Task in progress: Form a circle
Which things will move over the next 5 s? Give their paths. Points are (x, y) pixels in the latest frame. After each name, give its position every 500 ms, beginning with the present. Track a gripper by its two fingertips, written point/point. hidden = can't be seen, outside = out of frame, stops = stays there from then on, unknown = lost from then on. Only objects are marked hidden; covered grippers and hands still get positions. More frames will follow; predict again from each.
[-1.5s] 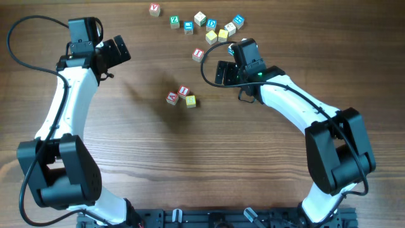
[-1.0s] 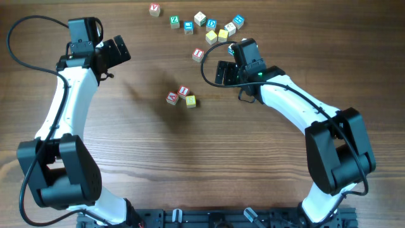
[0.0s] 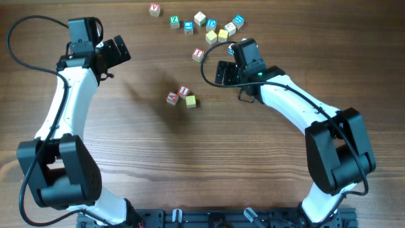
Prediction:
blue X letter block: (233, 49) (233, 49) (233, 49) (233, 49) hidden hidden hidden hidden hidden hidden (228, 65)
robot's right gripper: (219, 71)/(246, 75) (219, 71)/(246, 75) (218, 68)/(245, 72) (219, 67)/(232, 68) (220, 39)/(220, 39) (228, 35)/(228, 35) (220, 52)/(241, 47) (227, 51)/(249, 46) (224, 55)/(239, 49) (229, 51)/(235, 48) (226, 71)/(233, 71)

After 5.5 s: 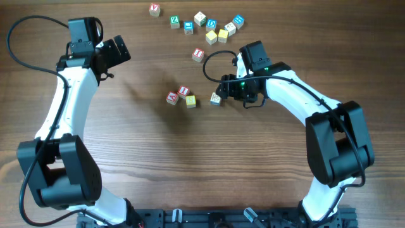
robot's right gripper: (217, 92)/(234, 95) (221, 94)/(221, 94) (217, 89)/(217, 89) (232, 84)/(235, 86) (205, 86)/(225, 81) (211, 95)/(221, 91) (213, 96)/(221, 92) (211, 91)/(218, 88) (170, 118)/(178, 115) (173, 127)/(181, 125) (177, 122)/(185, 121)

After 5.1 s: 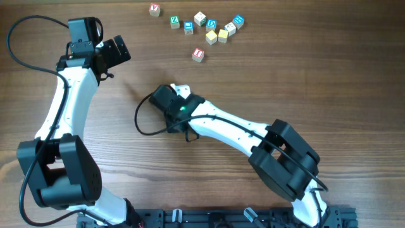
robot's right gripper: (178, 121)/(187, 119) (169, 125)/(197, 121) (178, 124)/(189, 123) (182, 119)/(192, 119) (183, 120)/(192, 120) (183, 117)/(192, 117) (183, 117)/(193, 117) (185, 116)/(193, 116) stops

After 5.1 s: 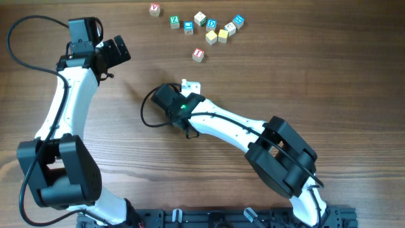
robot's right gripper: (184, 114)/(194, 115) (185, 114)/(193, 115) (182, 114)/(196, 114) (178, 101)/(199, 102) (223, 82)/(252, 89) (233, 60)/(261, 70) (233, 59)/(260, 69) (233, 59)/(260, 69) (233, 59)/(260, 69) (233, 59)/(260, 69) (230, 54)/(256, 65)

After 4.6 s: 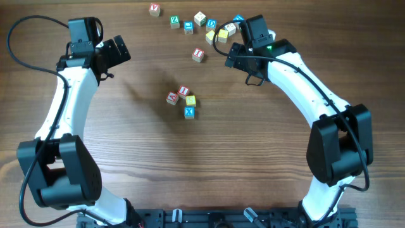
red I letter block: (198, 55) (198, 55) (198, 55) hidden hidden (211, 61) hidden hidden hidden hidden (218, 70)
robot's right gripper: (233, 59)/(260, 69) (230, 53)/(251, 61) (221, 15)/(221, 15) (190, 44)/(191, 44) (200, 65)/(200, 64) (197, 40)/(214, 37) (203, 63)/(223, 59) (207, 60)/(219, 57) (209, 57)/(215, 56) (220, 69)/(225, 68) (211, 63)/(230, 62)

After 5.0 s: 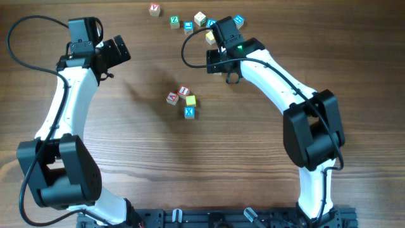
robot's right gripper: (211, 63)/(230, 62) (214, 66)/(228, 66) (214, 65)/(228, 65) (215, 70)/(228, 69) (215, 70)/(227, 68) (216, 69)/(225, 67) (217, 69)/(224, 68) (208, 58)/(215, 56) (162, 103)/(169, 100) (154, 122)/(162, 118) (162, 120)/(169, 118)

